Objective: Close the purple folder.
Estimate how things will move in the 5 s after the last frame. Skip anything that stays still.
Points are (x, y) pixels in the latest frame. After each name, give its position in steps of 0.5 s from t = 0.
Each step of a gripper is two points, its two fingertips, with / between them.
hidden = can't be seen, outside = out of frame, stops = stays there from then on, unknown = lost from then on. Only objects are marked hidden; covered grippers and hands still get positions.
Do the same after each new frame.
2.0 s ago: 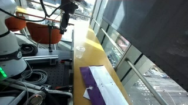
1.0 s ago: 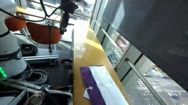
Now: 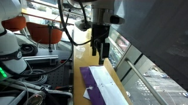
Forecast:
gripper: (101, 64)/(94, 56) (116, 82)/(108, 71) (119, 88)/(111, 76) (120, 91)/(112, 79) outside/(118, 91) outside/(120, 103) outside outside/(120, 104) outside/(119, 103) outside/(118, 102) outside/(119, 103)

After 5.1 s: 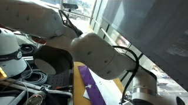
purple folder with white papers: (100, 86) (102, 86) (105, 88) (112, 94) (118, 100) (118, 96) (118, 93) (117, 91) (116, 90) stops
gripper: outside/(119, 104) outside outside outside (152, 92)/(152, 92) (136, 79)/(136, 79) (129, 74)/(129, 74) (124, 71)/(124, 71) (123, 71)/(123, 71) (121, 71)/(121, 71) (121, 70)/(121, 70)

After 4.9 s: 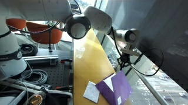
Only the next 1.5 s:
gripper: (121, 70)/(121, 70) (121, 70)/(119, 69) (121, 68)/(114, 65) (122, 64)/(114, 60)

